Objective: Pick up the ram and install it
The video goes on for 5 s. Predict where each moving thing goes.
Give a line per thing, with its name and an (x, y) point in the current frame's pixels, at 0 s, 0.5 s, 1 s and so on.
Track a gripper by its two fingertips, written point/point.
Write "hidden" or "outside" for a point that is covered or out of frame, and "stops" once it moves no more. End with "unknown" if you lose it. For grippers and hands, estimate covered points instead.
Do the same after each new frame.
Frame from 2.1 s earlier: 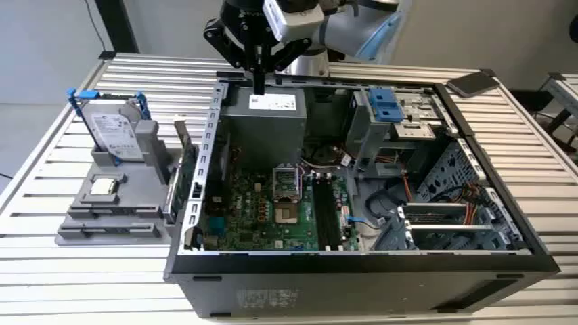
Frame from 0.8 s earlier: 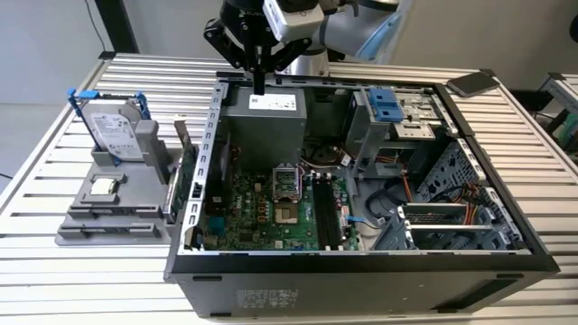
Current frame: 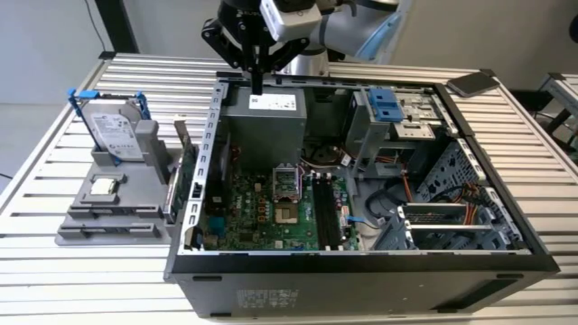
gripper: (258, 91)/(258, 91) (252, 91)/(252, 91) (245, 90)/(245, 90) (238, 90)/(238, 90) (230, 90)/(230, 90) (224, 90)/(224, 90) (218, 89)/(218, 89) (214, 89)/(214, 89) (210, 89)/(210, 89) (203, 89)/(203, 89) (197, 89)/(197, 89)

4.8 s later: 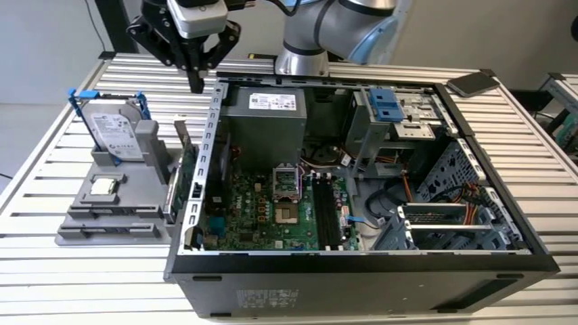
gripper: (199, 89)/(199, 89) (194, 89)/(194, 89) (185, 88)/(185, 88) (178, 88)/(178, 88) (172, 88)/(172, 88) (164, 88)/(164, 88) (158, 87)/(158, 87) (152, 87)/(152, 87) (147, 87)/(147, 87) (141, 87)/(141, 87) (132, 87)/(132, 87)

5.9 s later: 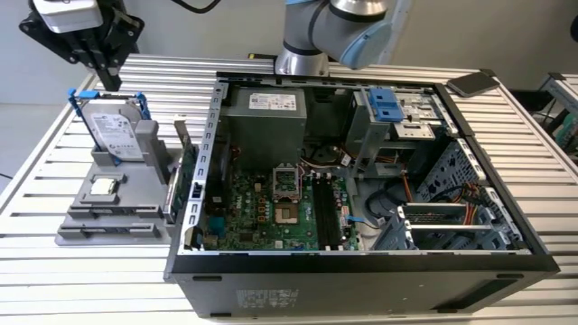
gripper: (114, 86)/(114, 86) (107, 86)/(107, 86) (100, 86)/(100, 86) (94, 85)/(94, 85) (87, 85)/(87, 85) (86, 85)/(86, 85) (84, 88)/(84, 88) (79, 92)/(79, 92) (76, 96)/(76, 96) (74, 98)/(74, 98) (71, 101)/(71, 101)

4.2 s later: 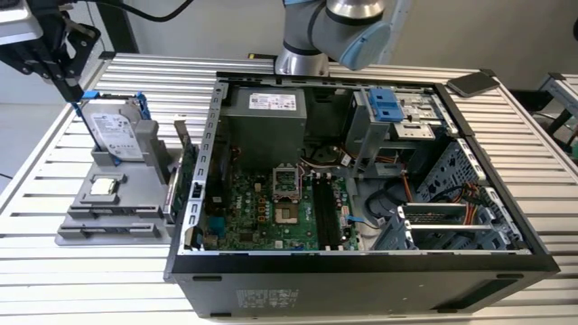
gripper: (75, 97)/(75, 97) (73, 99)/(73, 99) (70, 102)/(70, 102) (69, 104)/(69, 104) (64, 112)/(64, 112) (60, 121)/(60, 121) (56, 129)/(56, 129) (52, 136)/(52, 136) (50, 141)/(50, 141) stops

